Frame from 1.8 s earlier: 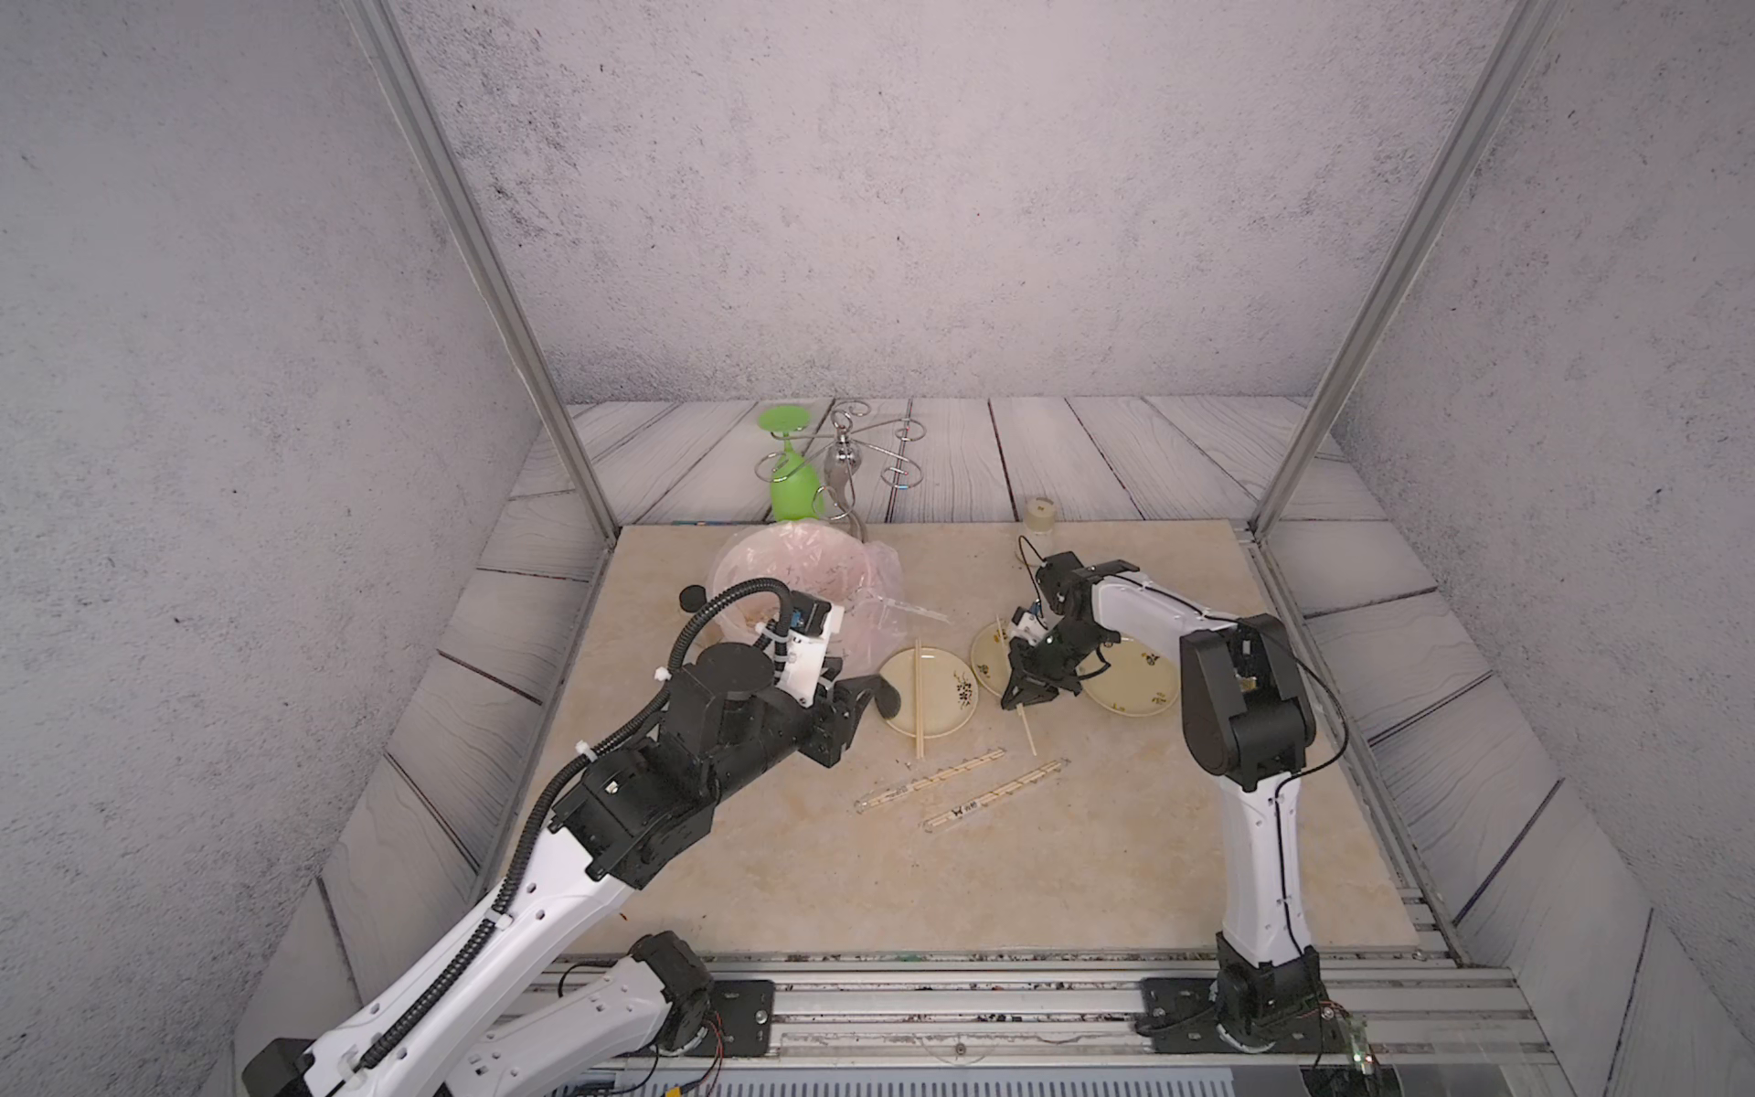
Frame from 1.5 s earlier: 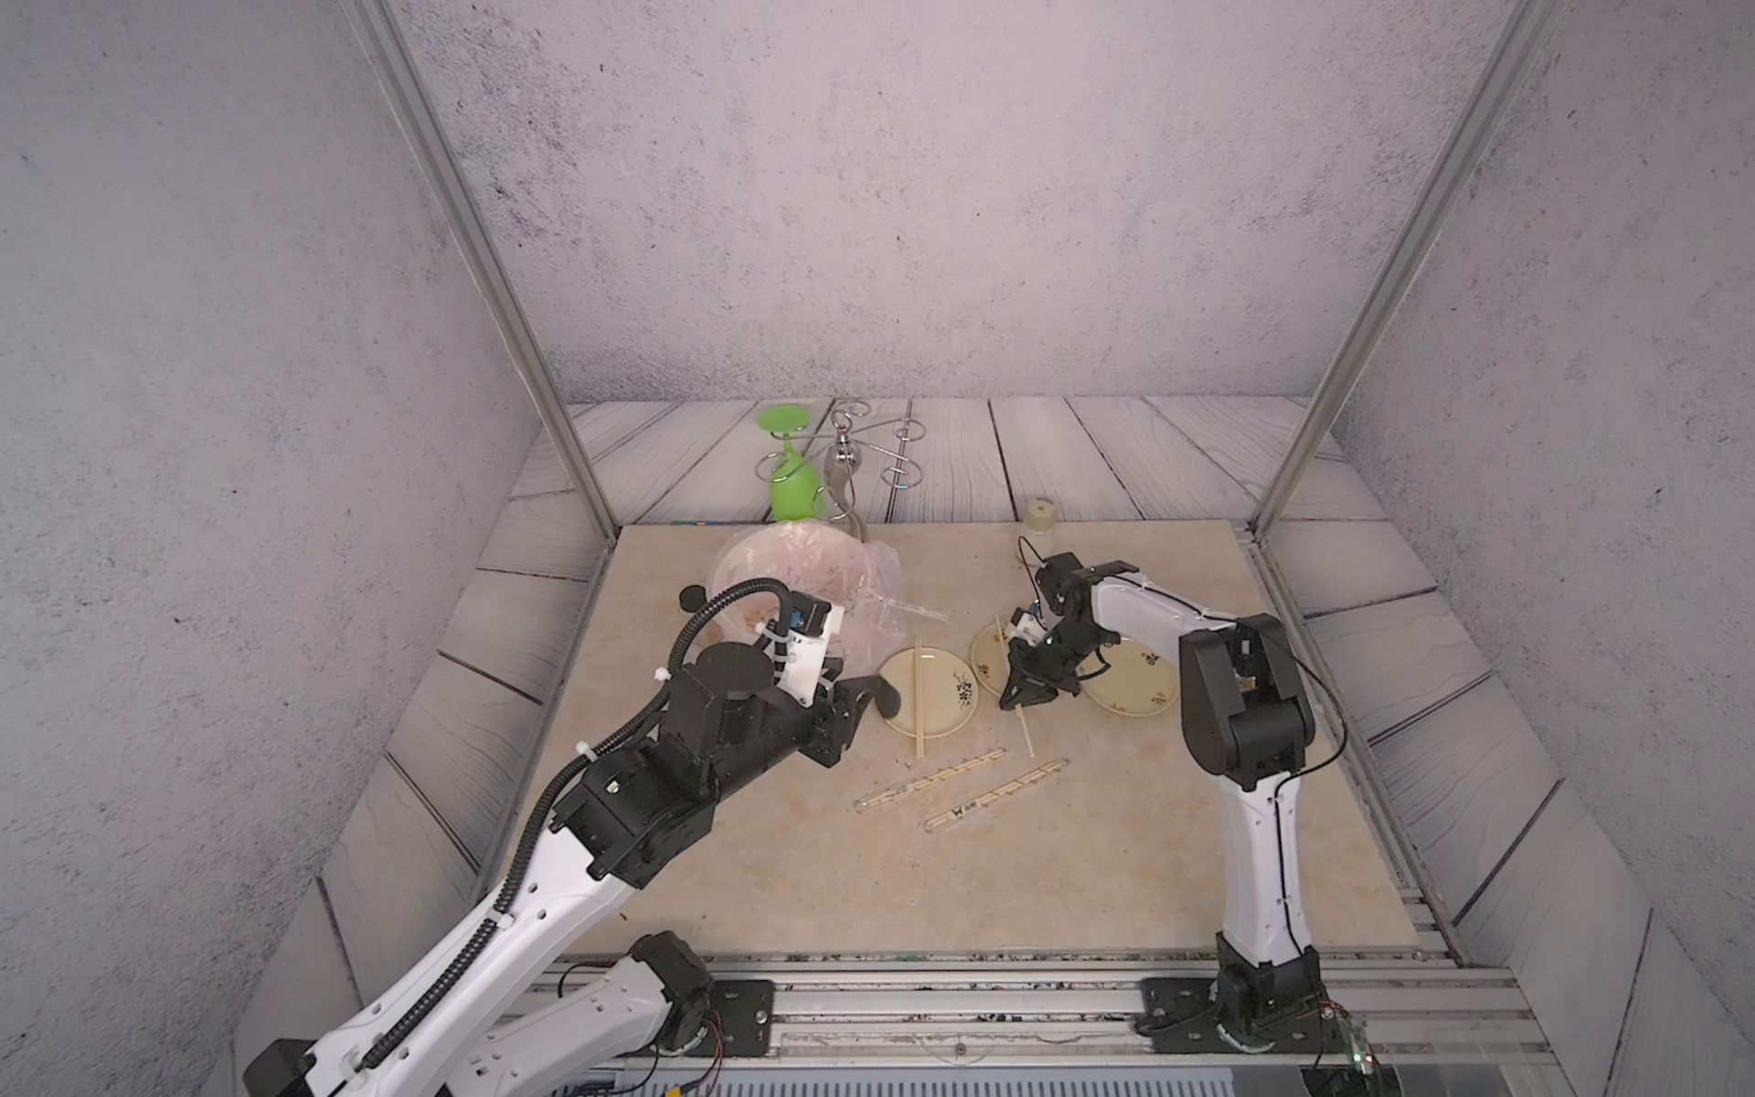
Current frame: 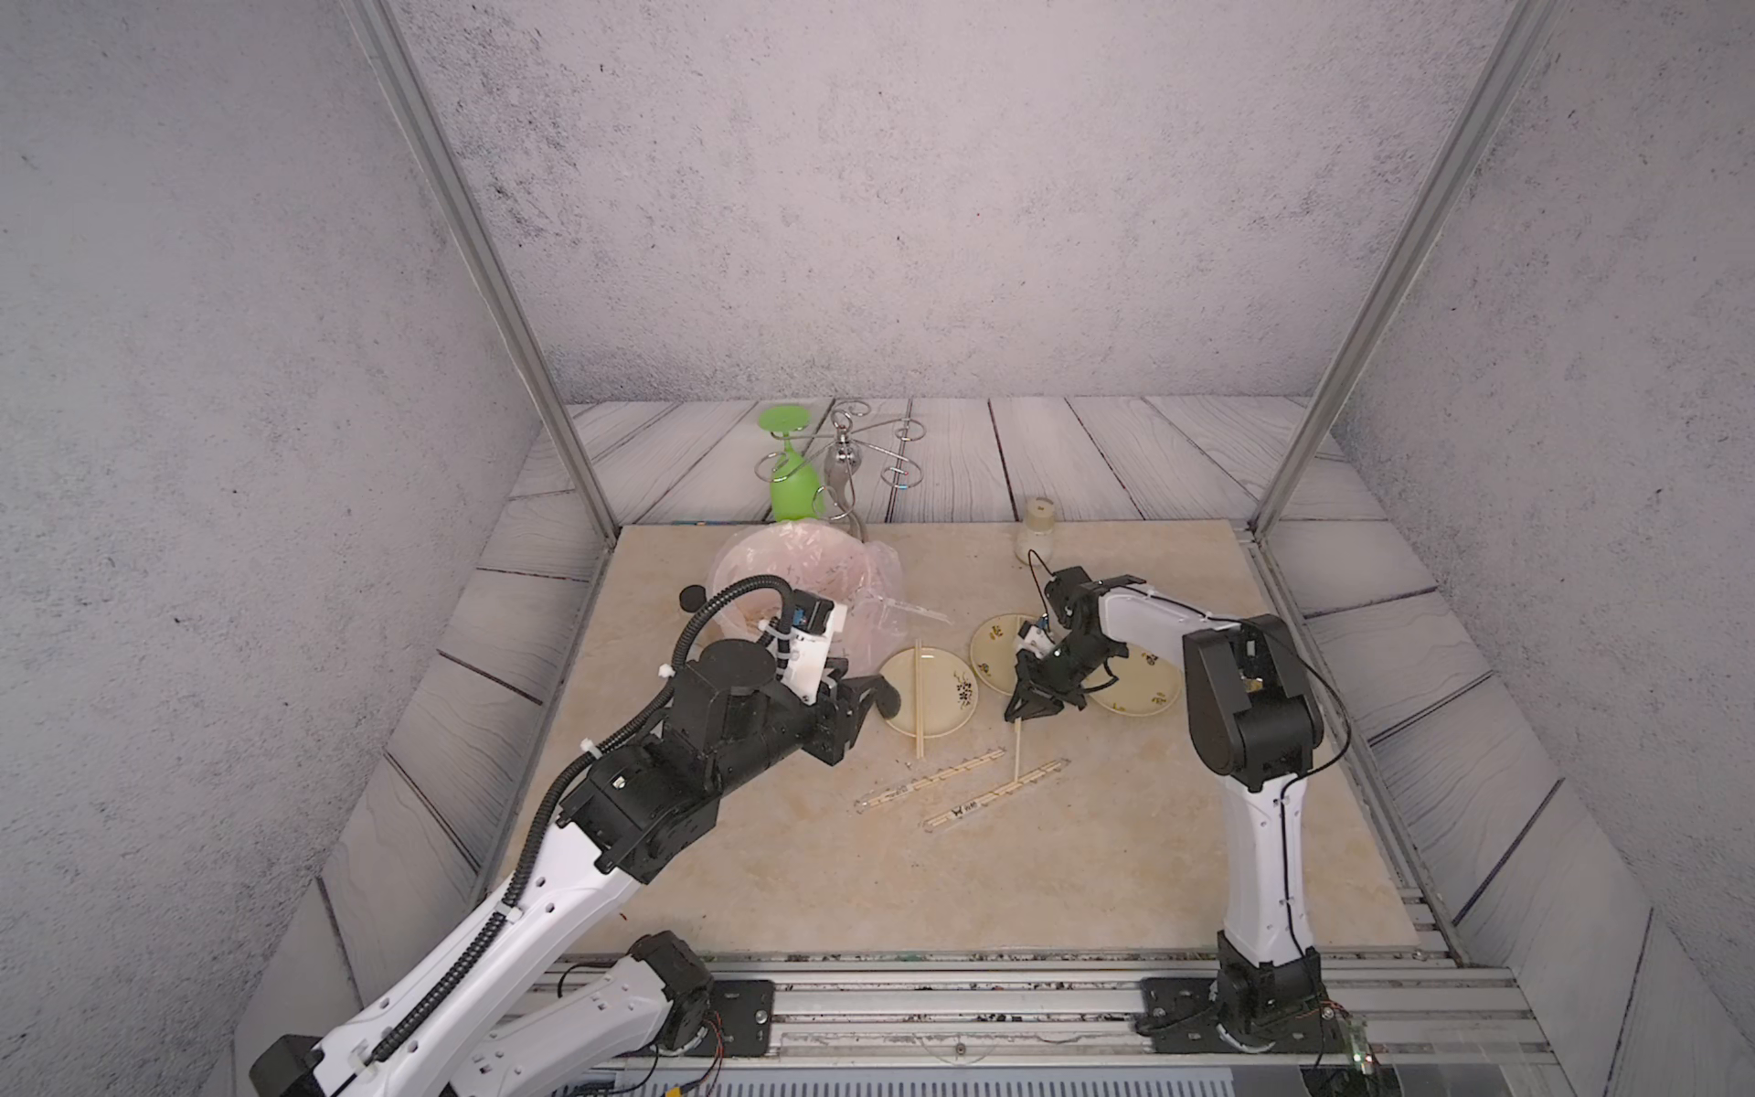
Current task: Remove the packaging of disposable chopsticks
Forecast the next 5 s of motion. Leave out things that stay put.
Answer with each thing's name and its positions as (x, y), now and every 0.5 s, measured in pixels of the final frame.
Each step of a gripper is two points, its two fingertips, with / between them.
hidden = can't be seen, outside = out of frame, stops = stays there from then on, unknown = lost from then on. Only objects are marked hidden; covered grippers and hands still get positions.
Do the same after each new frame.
bare wooden chopstick pair: (1020, 721) (1022, 680) (1016, 654) (1004, 658) (997, 666) (990, 666) (972, 648) (964, 638) (954, 630) stops
robot's left gripper: (848, 665)/(881, 681) (867, 663)/(900, 675) (940, 626)/(969, 631) (989, 625)/(1008, 628) (1002, 627)/(1013, 629) (1003, 623)/(1005, 623) (977, 603)/(979, 603) (970, 596)/(973, 595) (958, 588)/(961, 587) stops
robot's right gripper: (1007, 718)/(1010, 719) (1008, 704)/(1011, 705) (993, 673)/(993, 673) (978, 699)/(978, 698) (974, 707)/(974, 706) (976, 706)/(975, 696) (983, 724)/(982, 712) (976, 737)/(976, 732) (970, 724)/(970, 723) (956, 727)/(957, 726) (950, 715)/(950, 715)

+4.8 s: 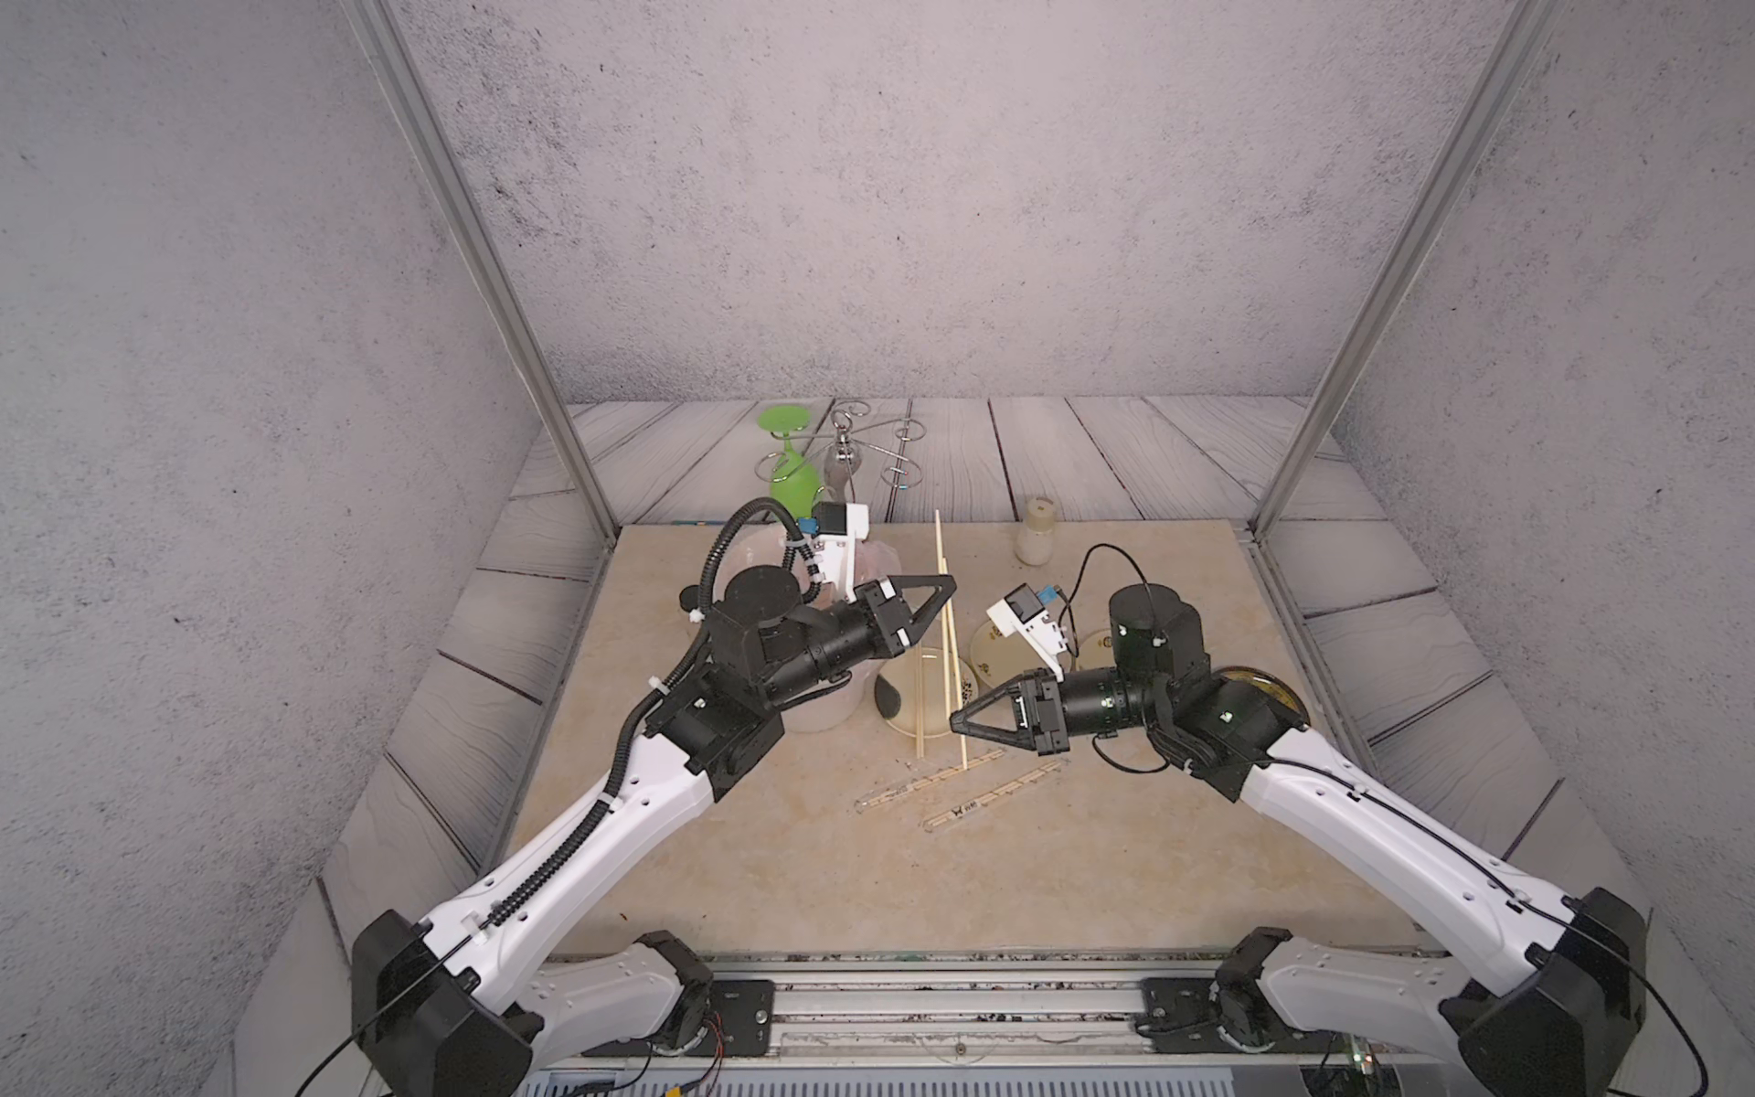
bare wooden chopstick pair: (952, 639) (949, 638) (947, 642) (943, 650) (948, 643) (947, 635) (980, 641) (1023, 650) (1004, 650) stops
robot's left gripper: (950, 582)/(953, 581) (957, 584)/(960, 582) (958, 600)/(962, 598) (961, 611)/(963, 611) (965, 604)/(967, 604) (962, 594)/(964, 593) (924, 584)/(940, 576) (858, 571)/(883, 570) (817, 596)/(847, 600) stops
robot's right gripper: (952, 723)/(953, 723) (949, 705)/(950, 705) (946, 705)/(947, 704) (944, 704)/(944, 704) (942, 714)/(946, 706) (932, 686)/(932, 686) (938, 692)/(939, 692) (1010, 687)/(1012, 688) stops

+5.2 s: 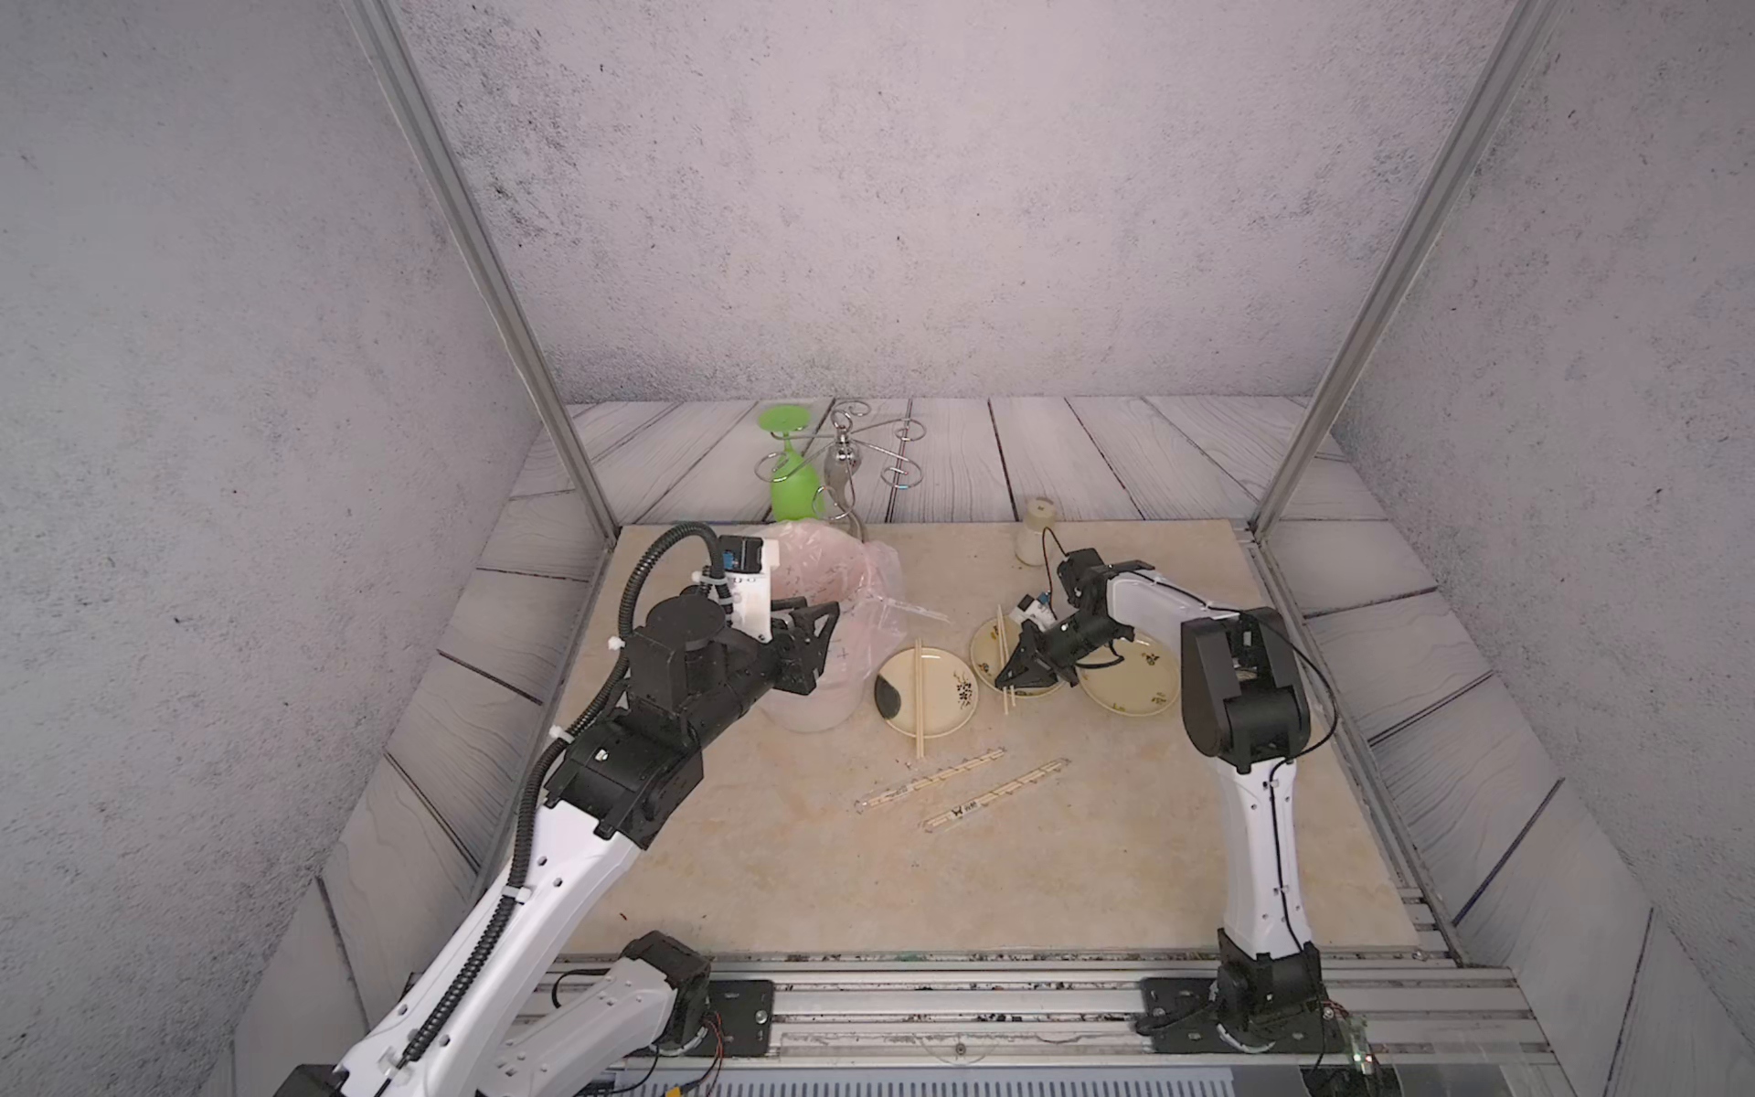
chopstick pair in clear printed wrapper: (995, 795) (995, 795) (995, 795) (995, 795) (995, 795) (995, 795) (995, 795) (997, 796) (1001, 801) (1004, 779) (1017, 669)
robot's left gripper: (806, 602)/(837, 607) (806, 603)/(837, 607) (807, 603)/(838, 607) (807, 604)/(838, 608) (806, 610)/(837, 615) (902, 689)/(929, 708) (986, 764)/(1007, 786) (999, 789)/(1017, 813) (1011, 798)/(1016, 804) (1022, 789)/(1025, 792) (1017, 620)/(1021, 622)
robot's right gripper: (997, 684)/(999, 686) (997, 685)/(1001, 688) (998, 685)/(1004, 690) (997, 682)/(1008, 690) (1003, 673)/(1022, 684) (1057, 665)/(1081, 673) (1147, 691)/(1182, 696) (1158, 702)/(1196, 705) (1157, 704)/(1196, 706) (1152, 696)/(1188, 698) (1119, 632)/(1147, 623)

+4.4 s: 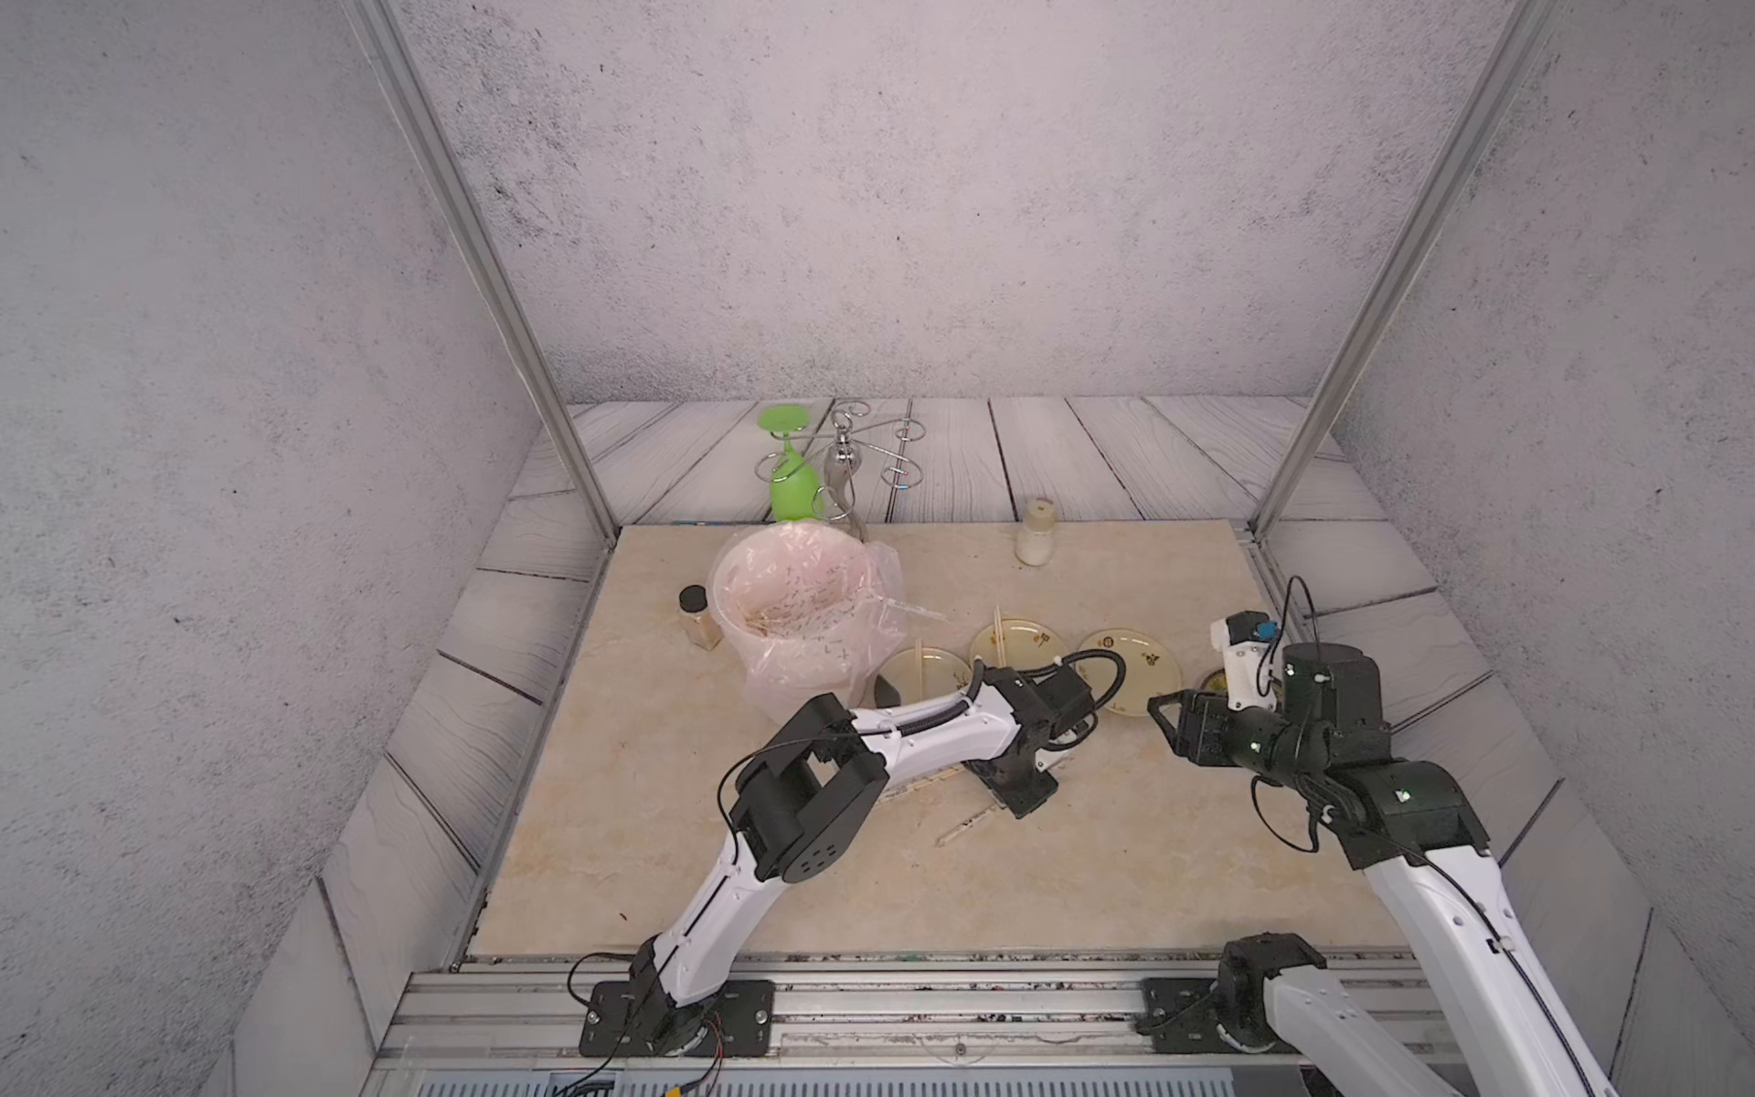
chopstick pair in clear printed wrapper: (1001, 801) (1015, 691) (1023, 596) (1013, 565) (1014, 567) (1013, 578) (1006, 607) (996, 615) (995, 599) (1001, 604) (1015, 625)
robot's left gripper: (1015, 799)/(1017, 802) (1029, 646)/(1033, 649) (1026, 606)/(1028, 608) (1021, 591)/(1023, 593) (1022, 589)/(1024, 591) (999, 579)/(1018, 593) (974, 552)/(1002, 564) (1005, 557)/(1007, 558) (998, 524)/(1001, 524) (992, 522)/(994, 523) (1025, 548)/(1027, 548)
robot's right gripper: (1152, 704)/(1189, 706) (1134, 640)/(1166, 635) (1024, 667)/(1038, 637) (1004, 673)/(1006, 655) (1003, 671)/(1003, 668) (1006, 676)/(1006, 674) (1010, 700)/(1011, 698) (1006, 717)/(1007, 715) (1007, 682)/(1007, 679) (999, 676)/(1000, 674) (1015, 695)/(1016, 693)

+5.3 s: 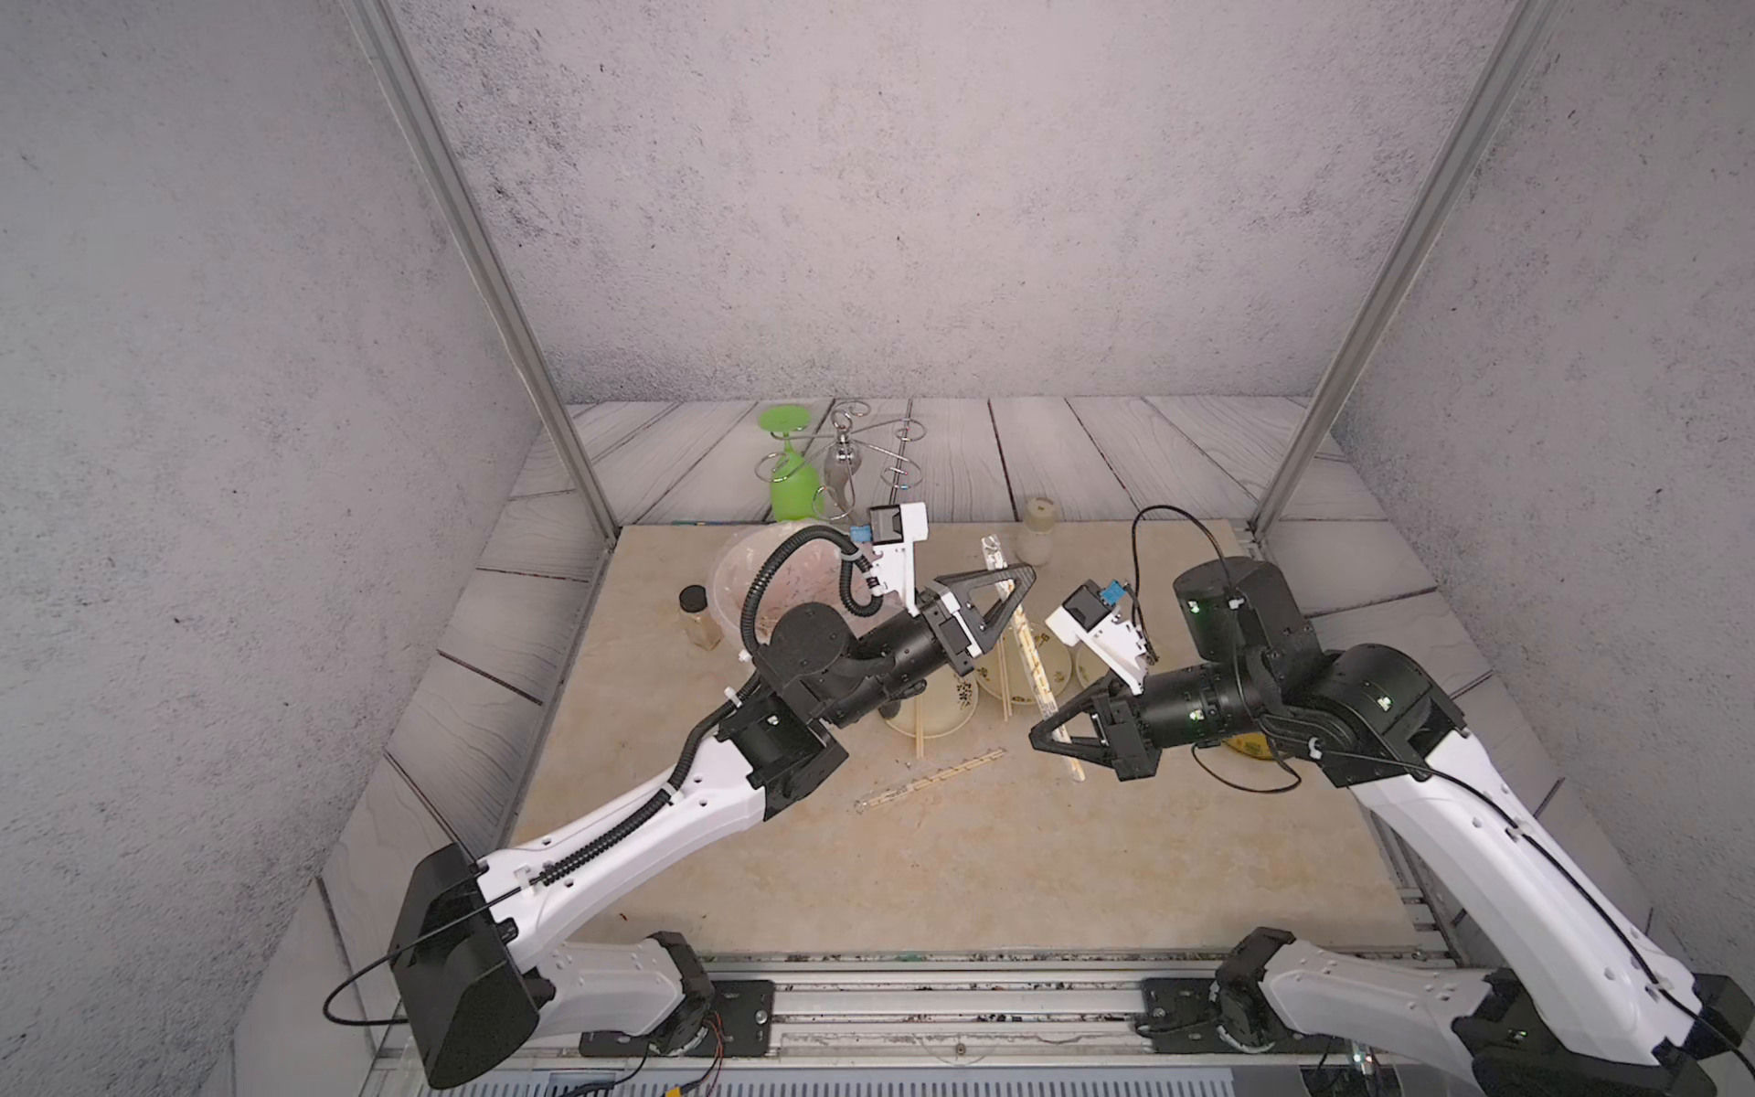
chopstick pair in clear printed wrapper: (1031, 655) (1030, 642) (1037, 634) (1004, 611) (982, 583) (982, 559) (996, 554) (1013, 554) (1031, 554) (1012, 542) (1004, 539)
robot's left gripper: (1039, 586)/(1041, 587) (1048, 581)/(1050, 582) (1068, 635)/(1071, 636) (1035, 610)/(1038, 611) (1029, 566)/(1031, 568) (1006, 538)/(1008, 540) (1060, 545)/(1062, 548) (1060, 543)/(1062, 546) (1060, 541)/(1062, 544) (1065, 535)/(1066, 538) (1043, 537)/(1045, 540)
robot's right gripper: (1032, 731)/(1034, 730) (1010, 706)/(1011, 704) (1012, 677)/(1013, 675) (1029, 675)/(1041, 640) (1060, 701)/(1060, 700) (1027, 718)/(1027, 716) (1015, 721)/(1014, 720) (1016, 721)/(1016, 720) (1024, 724)/(1023, 723) (1027, 713)/(1026, 712) (1021, 701)/(1021, 699)

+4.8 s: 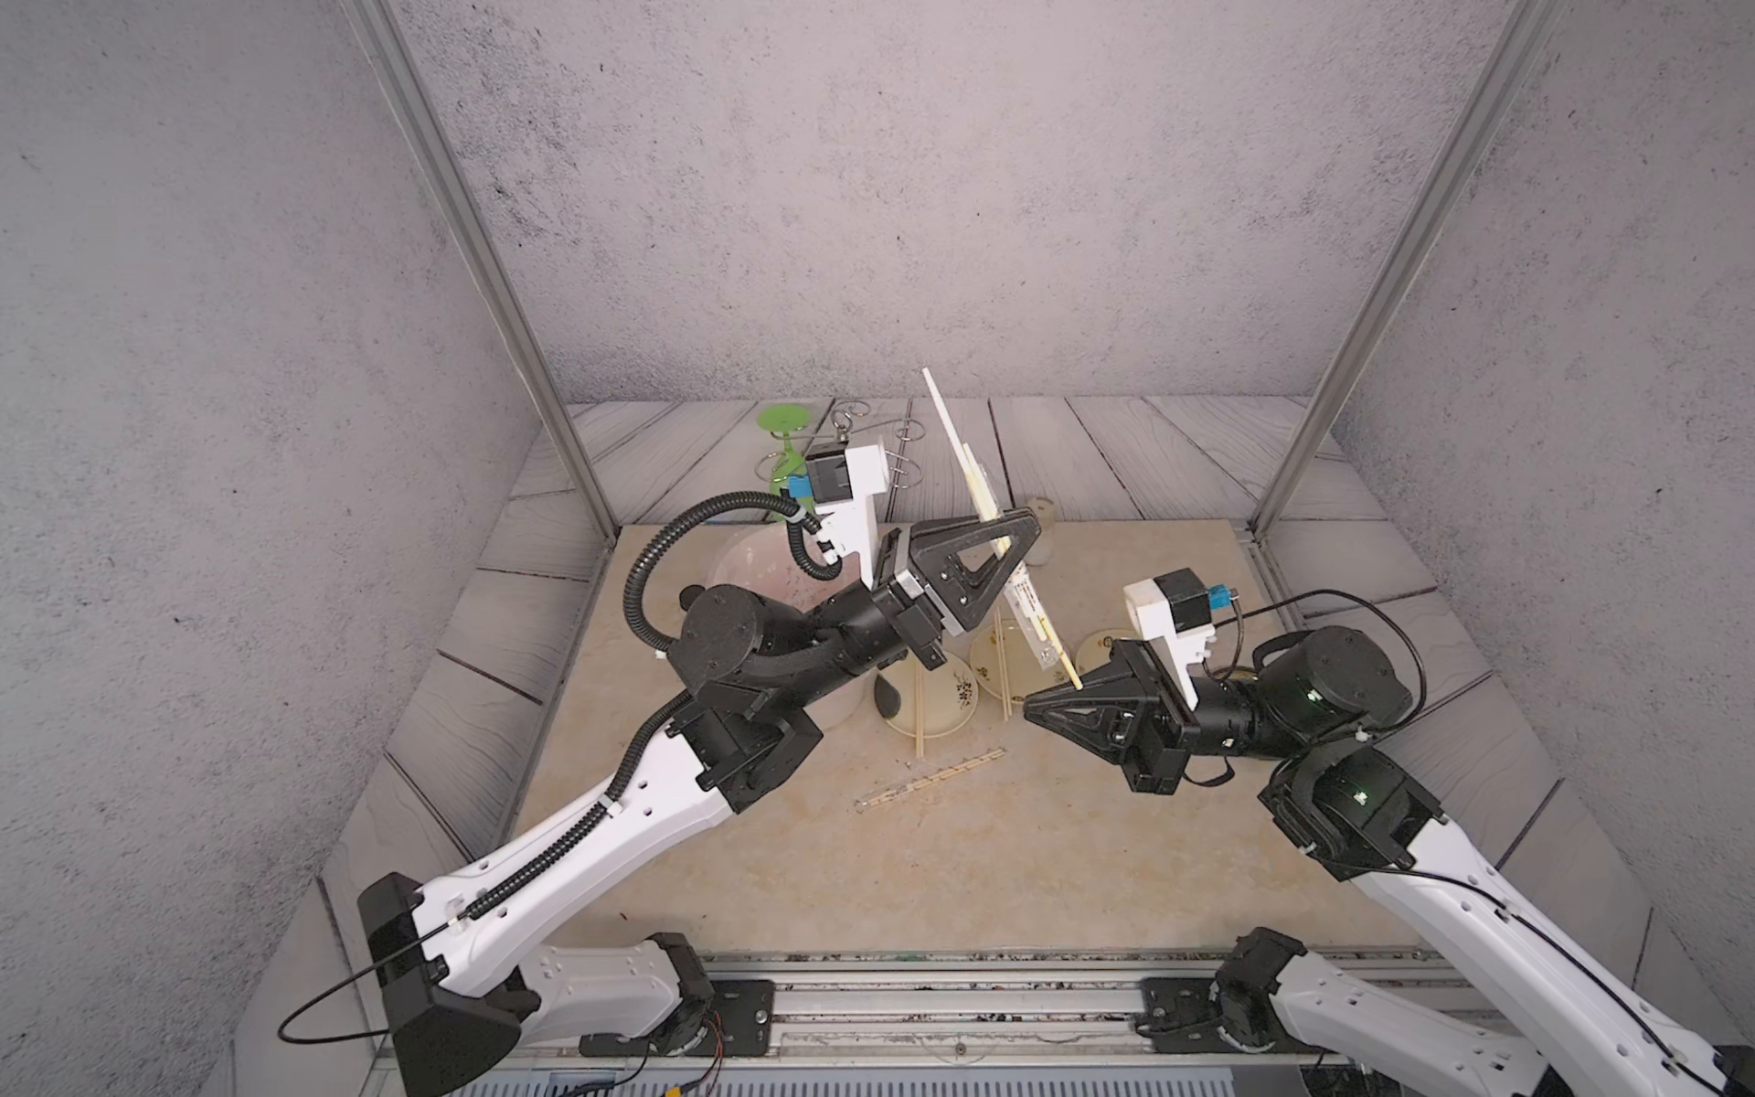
chopstick pair in clear printed wrapper: (1001, 535) (1010, 546) (1019, 556) (1024, 571) (1017, 603) (1017, 598) (1008, 616) (989, 638) (971, 661) (959, 661) (952, 659)
robot's left gripper: (1044, 528)/(1045, 531) (1073, 561)/(1075, 564) (1074, 570)/(1076, 572) (1067, 581)/(1068, 583) (1053, 618)/(1055, 622) (1055, 620)/(1057, 623) (972, 575)/(1000, 599) (983, 583)/(997, 594) (967, 580)/(969, 582) (946, 578)/(949, 580) (936, 575)/(939, 577)
robot's right gripper: (1027, 701)/(1026, 699) (1017, 700)/(1017, 699) (1018, 700)/(1018, 699) (1015, 704)/(1014, 701) (1039, 751)/(1032, 697) (1010, 700)/(1009, 696) (1008, 723)/(1007, 720) (1009, 765)/(1008, 762) (1012, 772)/(1009, 738) (1006, 754)/(1003, 732) (999, 757)/(998, 752)

